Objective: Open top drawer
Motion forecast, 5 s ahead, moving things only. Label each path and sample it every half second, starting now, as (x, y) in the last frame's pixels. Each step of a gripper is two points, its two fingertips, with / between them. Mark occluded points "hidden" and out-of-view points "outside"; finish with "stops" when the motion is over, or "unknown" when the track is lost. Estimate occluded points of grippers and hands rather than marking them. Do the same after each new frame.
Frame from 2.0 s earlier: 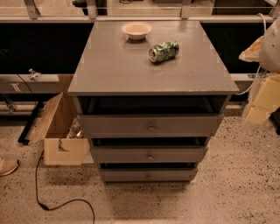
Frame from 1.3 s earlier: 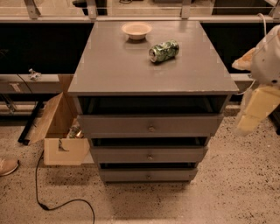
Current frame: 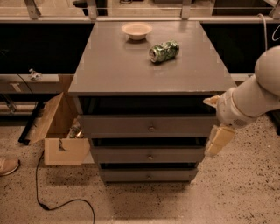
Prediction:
gray top drawer: (150, 116) (150, 116) (150, 116) (150, 116) (150, 116) (150, 116) (150, 117) (151, 120) (151, 122) stops
robot gripper with yellow fingers: (203, 101)/(209, 155) (198, 107)/(207, 157) (196, 109)/(206, 157) (193, 108)/(205, 154) (188, 106)/(203, 148) (188, 109)/(200, 145) (192, 112)/(198, 140) (193, 110)/(202, 144) (195, 109)/(207, 148) (192, 110)/(207, 152) (189, 115)/(202, 153)

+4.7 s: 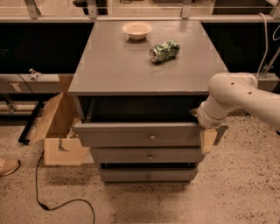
gray top drawer: (151, 122) (151, 122) (151, 124) (152, 128) (152, 131) (152, 132) (153, 133) (153, 133) (153, 133) (153, 135) (153, 136)
robot gripper with yellow fingers: (190, 112)/(205, 154) (188, 117)/(201, 153) (189, 124)/(199, 152) (191, 131)/(199, 151) (193, 138)/(199, 151) (194, 140)/(200, 152) (196, 141)/(201, 153) (197, 142)/(201, 154) (197, 142)/(201, 154) (197, 141)/(204, 161) (197, 135)/(213, 176)

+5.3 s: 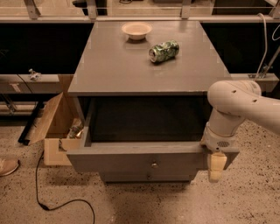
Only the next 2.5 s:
gray top drawer: (153, 136) (153, 143) (154, 149) stops
robot gripper with yellow fingers: (200, 144)/(213, 182) (208, 158)/(216, 178) (212, 166)/(219, 182) (219, 165)/(227, 184) (226, 149)/(240, 182) (233, 125)/(256, 179)

